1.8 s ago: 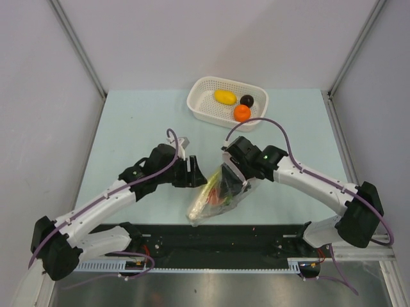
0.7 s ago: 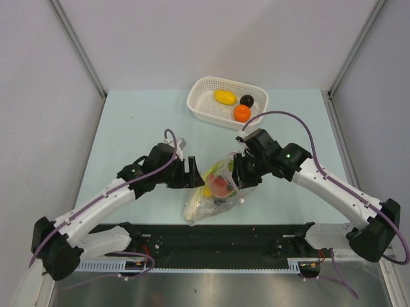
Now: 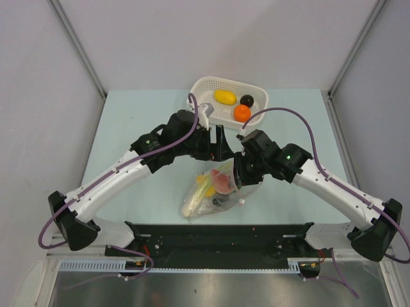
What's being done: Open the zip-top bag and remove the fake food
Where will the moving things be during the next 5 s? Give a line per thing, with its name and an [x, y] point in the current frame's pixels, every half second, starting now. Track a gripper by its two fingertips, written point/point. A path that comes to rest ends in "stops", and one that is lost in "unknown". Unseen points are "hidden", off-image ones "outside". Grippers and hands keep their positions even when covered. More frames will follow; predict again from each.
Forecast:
watermelon slice: [221, 182] [227, 180] [229, 177] [237, 159] [252, 123] [250, 111] [233, 111] [224, 109] stops
dark grape bunch: [220, 196] [220, 194] [220, 193] [220, 191] [218, 188] [217, 189] [217, 189] [217, 190] [217, 191] [217, 192] [213, 190]
yellow bell pepper: [206, 185] [205, 185] [205, 184] [204, 184] [202, 184] [202, 185] [202, 185] [201, 185] [201, 185] [201, 185] [193, 183]
robot's left gripper: [214, 153]/[233, 155] [214, 163]/[230, 165] [218, 159]/[237, 163] [220, 161]/[220, 161] [213, 163]/[213, 163] [214, 166]/[214, 166] [214, 167]/[214, 167] [215, 167]/[215, 167] [218, 166]/[218, 166] [221, 167]/[221, 167] [216, 167]/[216, 167]
robot's right gripper: [231, 185]/[236, 185] [237, 182]/[242, 182] [238, 179]/[242, 179] [246, 173]/[250, 173] [258, 132]/[263, 133] [254, 118]/[258, 120] [240, 104]/[256, 109] [239, 134]/[258, 135] [232, 164]/[238, 164] [221, 168]/[231, 171] [213, 166]/[228, 170]

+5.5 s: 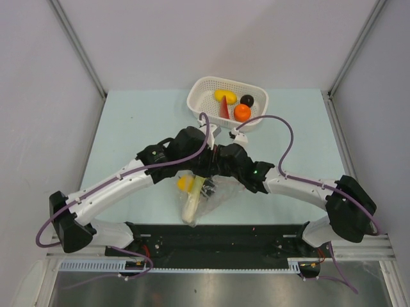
clear zip-top bag: [209, 192] [205, 198] [211, 203] [216, 197] [216, 189] stops
watermelon slice: [224, 109] [224, 109] [224, 109] [224, 109] [224, 109] [224, 109] [224, 109] [224, 109] [224, 109] [220, 106] [216, 99]
celery stalk: [196, 194] [194, 200] [202, 206] [212, 198] [219, 169] [240, 110] [265, 74] [249, 88] [247, 96] [222, 105] [213, 110]
dark grape bunch: [208, 188] [206, 192] [211, 202] [219, 205] [219, 200] stops
yellow bell pepper: [186, 184] [183, 189] [191, 196] [201, 195] [205, 190] stops
orange fruit: [242, 113] [242, 113] [242, 113] [242, 113] [242, 113] [242, 113] [242, 113] [242, 113] [241, 113] [239, 109] [234, 106]
robot's left gripper: [220, 172]/[220, 172] [220, 174]/[220, 174] [223, 177]/[223, 177] [216, 168]/[216, 168] [212, 166]/[212, 166] [210, 171]/[210, 171] [207, 173]/[207, 173] [204, 174]/[204, 174] [202, 175]/[202, 175] [202, 175]/[202, 175] [205, 172]/[205, 172]
robot's right gripper: [210, 163]/[219, 165] [209, 172]/[209, 172] [215, 179]/[215, 179] [220, 176]/[220, 176] [224, 162]/[224, 162] [253, 114]/[253, 114] [268, 59]/[268, 59] [254, 71]/[254, 71] [250, 82]/[250, 82] [215, 95]/[226, 94] [225, 106]/[245, 107]

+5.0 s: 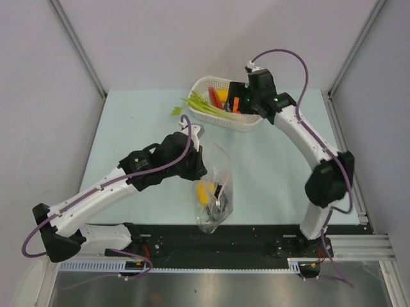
clear zip-top bag: [214, 189] [216, 189] [217, 190] [219, 189] [220, 190] [223, 193] [225, 198] [226, 200] [227, 201] [231, 197] [237, 188]
dark grape bunch: [218, 202] [218, 202] [217, 201] [217, 200] [219, 201] [219, 204] [218, 205] [219, 205] [221, 205] [222, 197] [223, 180]
robot's left gripper: [206, 171]/[206, 171] [213, 167]/[213, 167] [218, 162]/[218, 162] [223, 159]/[223, 159] [223, 158]/[223, 158] [191, 170]/[203, 171] [198, 191]/[199, 191] [207, 194]/[207, 194] [208, 194]/[208, 194] [198, 190]/[212, 192] [200, 197]/[213, 201]
robot's right gripper: [225, 108]/[245, 109] [217, 151]/[218, 150] [218, 166]/[219, 166] [221, 165]/[221, 165] [216, 177]/[217, 177] [219, 186]/[222, 187] [227, 197]/[228, 197] [221, 203]/[227, 203] [218, 206]/[225, 206] [228, 194]/[228, 194] [226, 174]/[226, 174]

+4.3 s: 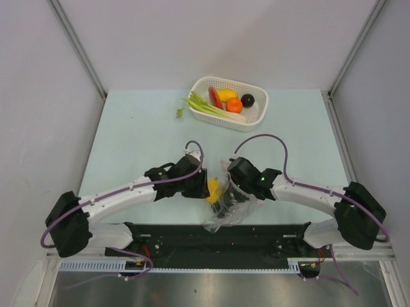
clear zip-top bag: [229, 200] [235, 191] [235, 183] [225, 184] [220, 186] [221, 185] [219, 184] [217, 185] [213, 185] [215, 185] [219, 185]
watermelon slice: [215, 98] [215, 98] [215, 98] [215, 98] [215, 98] [215, 98] [215, 98] [215, 98] [215, 98] [206, 98] [206, 98]
dark grape bunch: [222, 203] [223, 186] [222, 170] [219, 166] [219, 168] [221, 167] [225, 151] [250, 100] [249, 107] [243, 111] [243, 111]
robot's left gripper: [199, 194]/[209, 194] [199, 200]/[212, 203] [205, 195]/[217, 201] [208, 149]/[224, 153] [198, 157]/[213, 156] [183, 154]/[202, 153] [198, 155]/[202, 154] [205, 159]/[205, 159] [205, 155]/[205, 155] [211, 156]/[211, 156] [219, 155]/[219, 155]
robot's right gripper: [226, 201]/[226, 201] [228, 179]/[228, 179] [226, 164]/[226, 164] [222, 156]/[222, 156] [222, 160]/[222, 160] [223, 160]/[223, 160] [227, 150]/[227, 150] [258, 84]/[258, 84] [249, 100]/[254, 102] [243, 107]/[257, 112] [231, 147]/[236, 147]

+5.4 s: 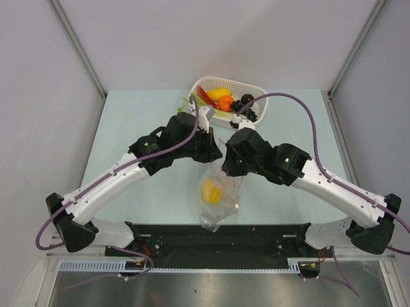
clear zip-top bag: [220, 187] [220, 186] [220, 186] [220, 187] [222, 188] [225, 191] [229, 194] [235, 201] [240, 203] [241, 203] [236, 202]
yellow bell pepper: [212, 191] [211, 190] [211, 190] [211, 189] [212, 189] [215, 191] [217, 192] [221, 194] stops
robot's left gripper: [221, 155]/[221, 155] [223, 153]/[223, 153] [222, 152]/[222, 152] [223, 152]/[223, 152] [218, 153]/[222, 153] [191, 163]/[194, 162] [194, 175]/[197, 175] [205, 186]/[206, 186] [206, 188]/[208, 188] [210, 190]/[211, 190] [211, 197]/[212, 197]
robot's right gripper: [223, 167]/[223, 167] [220, 163]/[220, 163] [215, 166]/[215, 166] [214, 168]/[214, 168] [217, 176]/[217, 176] [217, 180]/[220, 180] [216, 188]/[221, 188] [230, 194]/[230, 194] [238, 193]/[244, 194] [238, 205]/[240, 205] [218, 201]/[228, 200]

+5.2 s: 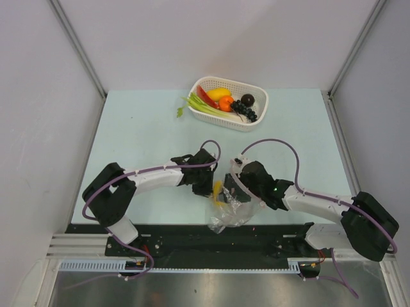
clear zip-top bag: [234, 201] [232, 199] [232, 197] [237, 198] [238, 200] [230, 201] [223, 201] [225, 202] [228, 201] stops
yellow bell pepper: [222, 193] [224, 193] [223, 191] [226, 193] [229, 194] [244, 193] [267, 173] [262, 119] [254, 105] [251, 103] [252, 102]
robot's left gripper: [212, 197]/[212, 197] [214, 201]/[215, 201] [207, 199]/[213, 199] [200, 192]/[216, 191] [214, 190]/[214, 190] [192, 193]/[192, 193] [184, 189]/[184, 189] [184, 181]/[188, 181] [179, 166]/[195, 166] [181, 170]/[201, 173] [206, 173]/[223, 187]
robot's right gripper: [217, 199]/[229, 198] [215, 193]/[232, 193] [217, 193]/[229, 193] [221, 195]/[232, 196] [223, 197]/[233, 198] [241, 197]/[253, 197] [261, 175]/[276, 176] [255, 119]/[267, 125] [243, 100]/[253, 105] [243, 103]/[259, 112] [226, 139]/[249, 142]

